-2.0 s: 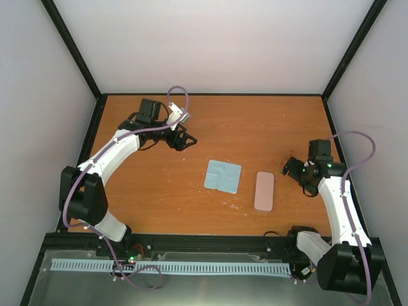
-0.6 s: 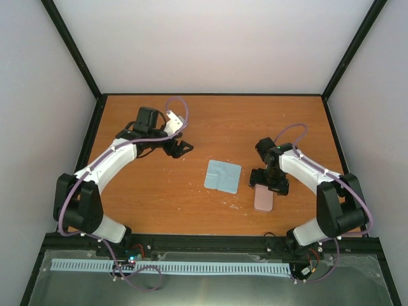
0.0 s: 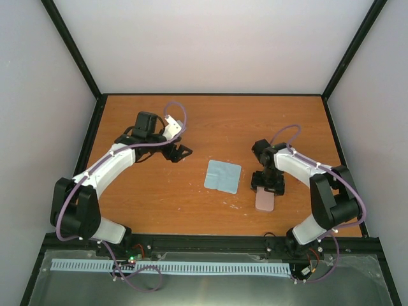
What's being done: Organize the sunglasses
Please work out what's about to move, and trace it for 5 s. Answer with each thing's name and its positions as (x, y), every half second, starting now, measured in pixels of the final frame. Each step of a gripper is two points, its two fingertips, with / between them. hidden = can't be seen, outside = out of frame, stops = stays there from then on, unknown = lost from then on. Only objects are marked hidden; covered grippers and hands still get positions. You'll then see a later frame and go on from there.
pink glasses case: (265, 192) (265, 189) (241, 157) (221, 154) (208, 159) (198, 162) (197, 162) (196, 162) stops
robot's left gripper: (181, 140)/(192, 152) (181, 140)/(192, 152) (179, 136)/(190, 150) (163, 133)/(176, 147) (160, 141)/(174, 154) (160, 142)/(174, 155) (161, 141)/(174, 154) (160, 142)/(174, 155) (161, 144)/(176, 158) (182, 137)/(195, 152) (182, 138)/(197, 152)
robot's right gripper: (256, 192)/(275, 195) (256, 189)/(272, 192) (232, 154)/(246, 159) (194, 153)/(209, 154) (190, 164)/(204, 164) (188, 166)/(208, 166) (198, 165)/(206, 165) (206, 171)/(210, 170) (193, 173)/(197, 172) (228, 157)/(240, 159) (245, 160)/(259, 165)

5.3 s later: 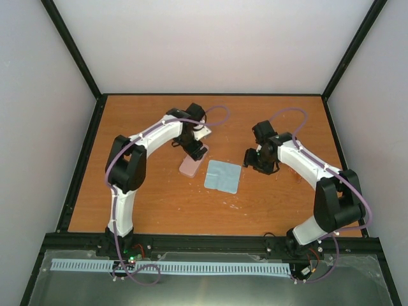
pink glasses case: (194, 161) (194, 161) (194, 161) (194, 161) (194, 161) (194, 162) (194, 161) (199, 158) (221, 142) (232, 135) (233, 135)
robot's left gripper: (185, 145)/(200, 159) (184, 148)/(199, 162) (186, 151)/(201, 164) (186, 154)/(200, 166) (190, 155)/(198, 162) (186, 154)/(200, 167) (186, 157)/(199, 169) (187, 157)/(198, 167) (217, 143)/(225, 149) (229, 140)/(229, 141) (230, 140)/(229, 141)
robot's right gripper: (244, 165)/(258, 170) (244, 166)/(258, 171) (244, 168)/(259, 173) (245, 169)/(259, 174) (244, 168)/(258, 173) (241, 166)/(256, 172) (242, 166)/(256, 172) (242, 167)/(257, 172) (236, 156)/(248, 164) (240, 134)/(247, 139) (238, 129)/(244, 133)

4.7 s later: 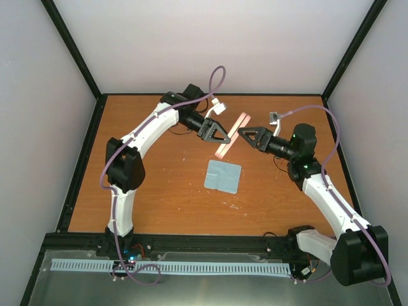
pink glasses case: (233, 135) (233, 135) (234, 135) (234, 139) (234, 143) (235, 145) (236, 142) (237, 137) (236, 122) stops
robot's left gripper: (230, 140)/(229, 141) (232, 141)/(230, 142) (234, 141)/(230, 142) (234, 141)/(230, 143) (232, 136)/(233, 144) (230, 136)/(232, 145) (220, 131)/(225, 140) (198, 107)/(201, 111) (196, 112)/(197, 114) (212, 119)/(214, 124) (214, 123)/(216, 126)
robot's right gripper: (239, 130)/(246, 134) (238, 129)/(243, 132) (240, 127)/(242, 129) (239, 131)/(242, 134) (239, 135)/(242, 138) (240, 138)/(244, 141) (242, 138)/(244, 141) (246, 134)/(249, 134) (249, 122)/(247, 122) stops

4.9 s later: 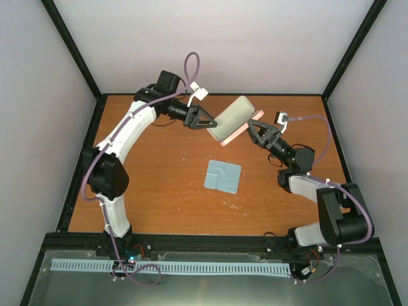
pink glasses case: (235, 121) (235, 121) (234, 121) (210, 137) (194, 149) (191, 154) (186, 152) (181, 153) (176, 154) stops
robot's left gripper: (214, 122)/(216, 126) (216, 125)/(217, 127) (216, 125)/(216, 126) (197, 126)/(197, 128) (178, 142)/(178, 144) (179, 141)/(179, 144) (174, 140)/(175, 143) (169, 138)/(170, 140) (163, 142)/(163, 145) (163, 134)/(165, 148) (203, 122)/(203, 130)
robot's right gripper: (249, 121)/(245, 122) (248, 121)/(245, 122) (248, 122)/(244, 123) (249, 132)/(253, 135) (254, 150)/(267, 158) (253, 152)/(268, 160) (252, 155)/(267, 164) (250, 153)/(264, 162) (248, 152)/(262, 161) (248, 153)/(263, 162) (237, 158)/(245, 159)

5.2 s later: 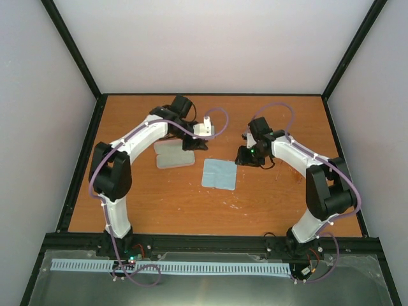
robot's left gripper: (206, 142)/(206, 148) (206, 155)/(206, 161) (205, 157)/(206, 162) (205, 159)/(206, 164) (206, 158)/(207, 163) (206, 158)/(207, 162) (207, 159)/(207, 162) (208, 160)/(208, 160) (208, 160)/(208, 161) (209, 153)/(210, 156) (210, 156)/(211, 160)
robot's right gripper: (236, 163)/(244, 164) (236, 162)/(243, 163) (235, 163)/(243, 164) (234, 164)/(240, 164) (233, 164)/(238, 164) (234, 165)/(234, 165) (234, 165)/(235, 165) (235, 165)/(235, 165) (237, 163)/(237, 163) stops

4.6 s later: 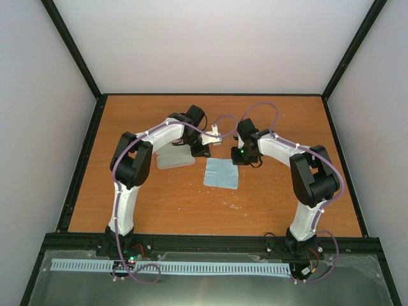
robot's left gripper: (209, 153)/(210, 157) (211, 157)/(211, 160) (210, 158)/(210, 161) (211, 160)/(211, 160) (212, 159)/(212, 159) (211, 158)/(211, 158) (208, 166)/(208, 166) (207, 172)/(207, 172) (207, 177)/(207, 177) (204, 177)/(205, 181) (210, 165)/(211, 170)
robot's right gripper: (236, 162)/(236, 162) (237, 163)/(237, 163) (238, 164)/(239, 164) (238, 164)/(238, 164) (239, 164)/(239, 164) (239, 165)/(239, 165) (238, 170)/(238, 170) (236, 176)/(237, 176) (236, 181)/(237, 181) (234, 183)/(238, 182) (238, 173)/(249, 173)

